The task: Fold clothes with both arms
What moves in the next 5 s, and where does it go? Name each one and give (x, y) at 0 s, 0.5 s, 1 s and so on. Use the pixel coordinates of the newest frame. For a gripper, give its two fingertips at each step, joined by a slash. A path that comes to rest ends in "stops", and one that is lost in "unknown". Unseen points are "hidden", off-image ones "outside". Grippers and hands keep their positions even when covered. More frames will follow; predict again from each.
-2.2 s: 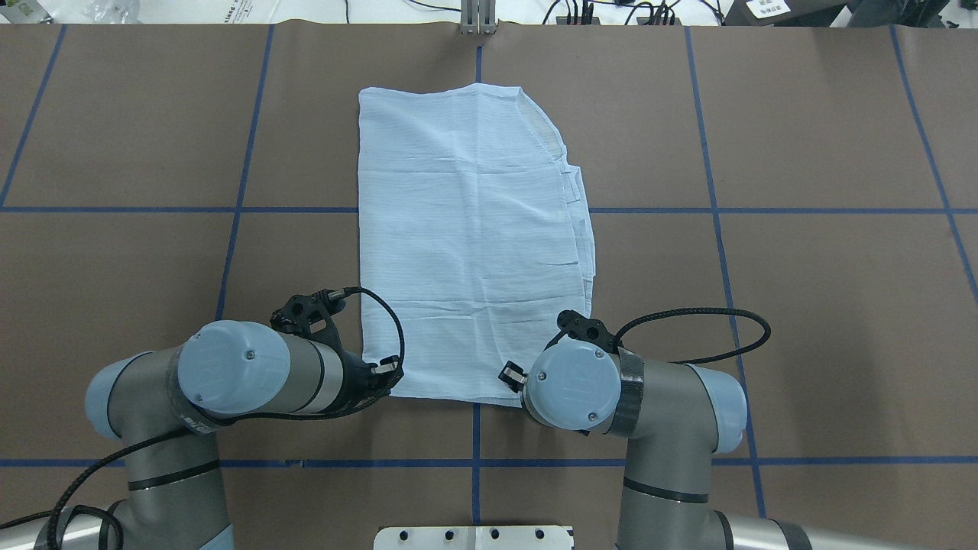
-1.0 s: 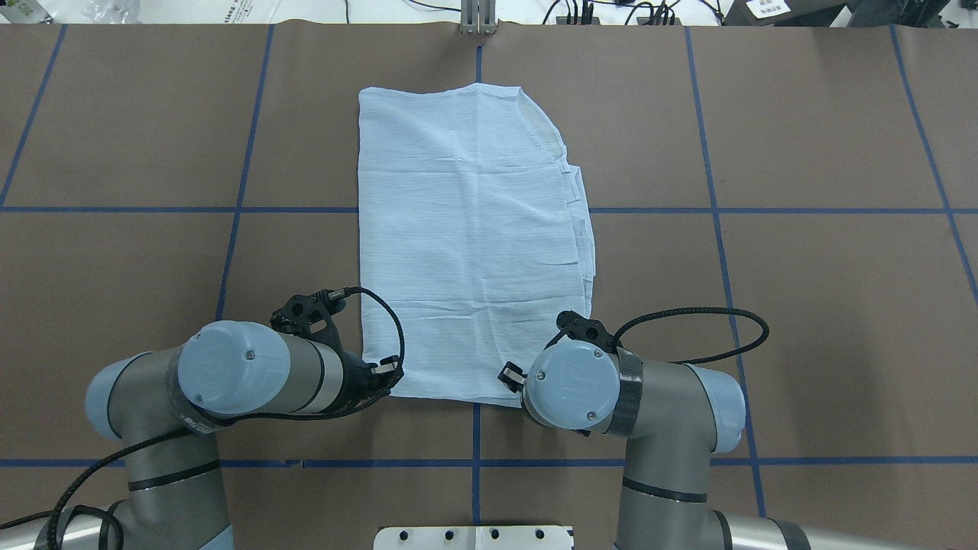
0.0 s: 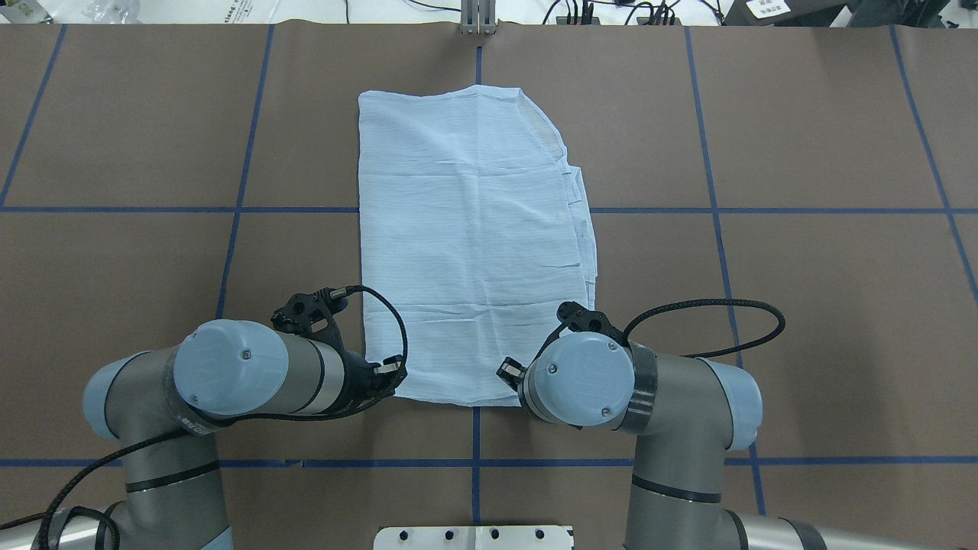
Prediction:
light blue shirt: (474, 247) (476, 262) (480, 284) (479, 339) (471, 363) (472, 343) (475, 329) (474, 323) (473, 319) stops
robot's left gripper: (389, 387)/(390, 387) (396, 390)/(396, 389) (397, 420)/(398, 420) (398, 485)/(399, 485) (393, 506)/(394, 506) (382, 426)/(383, 426) (377, 337)/(378, 336) (373, 275)/(374, 275) (370, 265)/(371, 264) (376, 257)/(377, 256) (371, 246)/(372, 246)
robot's right gripper: (534, 396)/(535, 396) (548, 396)/(549, 396) (560, 418)/(560, 418) (556, 476)/(556, 476) (562, 456)/(562, 457) (554, 376)/(554, 376) (548, 319)/(549, 319) (523, 265)/(523, 265) (513, 239)/(514, 239) (515, 231)/(515, 231) (508, 226)/(509, 226)

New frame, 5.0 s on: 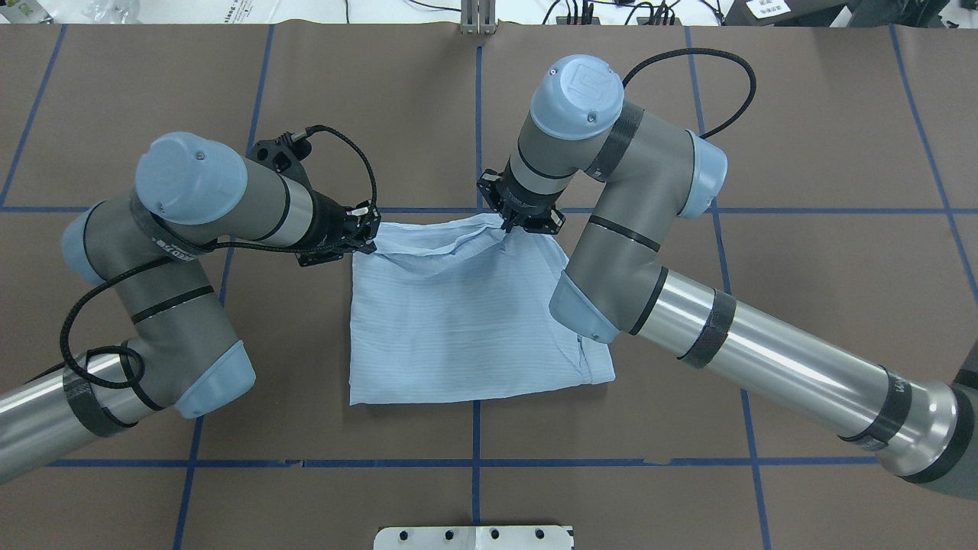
robot's left gripper: (371, 246)/(371, 245) (358, 242)/(372, 233) (326, 238)/(374, 207) (273, 213)/(325, 188) (110, 173)/(169, 167) outside outside outside outside outside outside
robot's right gripper: (508, 225)/(509, 226) (497, 212)/(521, 227) (496, 184)/(547, 212) (604, 152)/(662, 165) (774, 128)/(836, 128) (952, 147)/outside outside outside outside outside outside

